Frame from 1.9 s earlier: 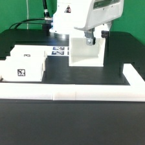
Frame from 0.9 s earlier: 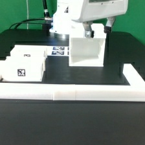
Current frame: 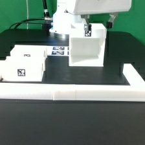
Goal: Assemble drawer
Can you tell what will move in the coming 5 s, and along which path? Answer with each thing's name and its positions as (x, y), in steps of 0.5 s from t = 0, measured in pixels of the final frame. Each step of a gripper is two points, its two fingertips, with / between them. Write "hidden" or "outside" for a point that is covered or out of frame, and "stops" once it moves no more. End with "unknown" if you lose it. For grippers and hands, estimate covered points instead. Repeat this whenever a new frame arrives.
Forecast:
white drawer housing: (87, 45) (87, 45) (87, 45) (88, 45) (88, 45) (88, 45) (89, 45) (89, 51) (89, 59) (90, 62) (93, 62)
gripper: (90, 29)/(107, 28) (90, 26)/(110, 25) (90, 23)/(111, 24) (94, 30)/(114, 30) (95, 33)/(116, 32) (104, 33)/(107, 33) (105, 33)/(106, 33) (106, 36)/(107, 36) (108, 44)/(109, 44) (109, 48)/(111, 47) (112, 47)/(113, 47)

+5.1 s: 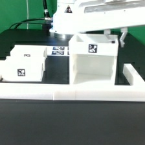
white drawer housing: (94, 62) (97, 60) (100, 59) (102, 58) (103, 60) (103, 60) (103, 60) (104, 62) stops
gripper: (116, 47)/(118, 47) (122, 47)/(124, 47) (114, 43)/(116, 43) (112, 41)/(113, 41) (110, 44)/(112, 43) (110, 44)/(112, 43) (110, 44)/(112, 43) (112, 46)/(113, 46) stops

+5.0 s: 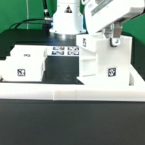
white drawer housing: (105, 62) (116, 62) (118, 62) (117, 62) (115, 62) stops
gripper: (112, 46)/(114, 46) (120, 46)/(121, 46) (121, 47)/(122, 46) (121, 47)/(123, 46) (119, 48)/(126, 44) (113, 41)/(126, 35) (104, 33)/(121, 26) (83, 33)/(109, 30) (68, 35)/(96, 32) (34, 40)/(60, 39) (33, 42)/(58, 40)

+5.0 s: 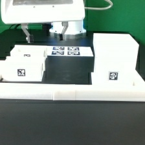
white drawer with knob: (24, 69) (24, 69) (24, 69) (24, 69) (24, 69) (24, 69) (24, 69) (28, 67) (33, 63) (38, 66) (42, 67)
gripper: (33, 42)/(58, 40) (30, 55)/(53, 54) (29, 60)/(52, 59) (31, 68)/(53, 67) (31, 69)/(53, 69) (39, 69)/(45, 69) (41, 69)/(43, 69) (43, 68)/(45, 68) (47, 63)/(48, 63) (48, 64)/(49, 64) (48, 65)/(48, 64)

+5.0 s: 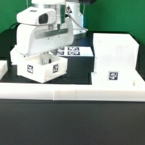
white drawer with knob: (42, 67) (56, 70) (60, 71) (64, 72) (68, 72) (72, 73) (75, 73) (80, 73) (82, 73) (83, 73) (85, 73)
gripper: (48, 65)/(48, 64) (55, 66)/(55, 65) (54, 66)/(54, 65) (63, 68)/(63, 68) (65, 68)/(65, 67) (67, 68)/(67, 67) (70, 68)/(71, 67) (73, 68)/(73, 68) (74, 68)/(74, 68) (73, 68)/(73, 68) (77, 68)/(77, 68)

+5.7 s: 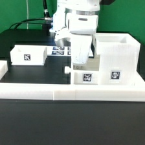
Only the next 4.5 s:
white drawer with knob: (87, 73) (86, 74) (86, 74) (86, 74) (86, 74) (87, 74) (89, 74) (103, 74) (108, 73) (108, 73)
gripper: (77, 68)/(77, 68) (79, 68)/(79, 61) (69, 56)/(69, 48) (63, 56)/(63, 48) (54, 64)/(54, 54) (62, 73)/(62, 61) (67, 74)/(67, 62) (86, 76)/(84, 64) (90, 78)/(88, 65) (80, 76)/(78, 63)

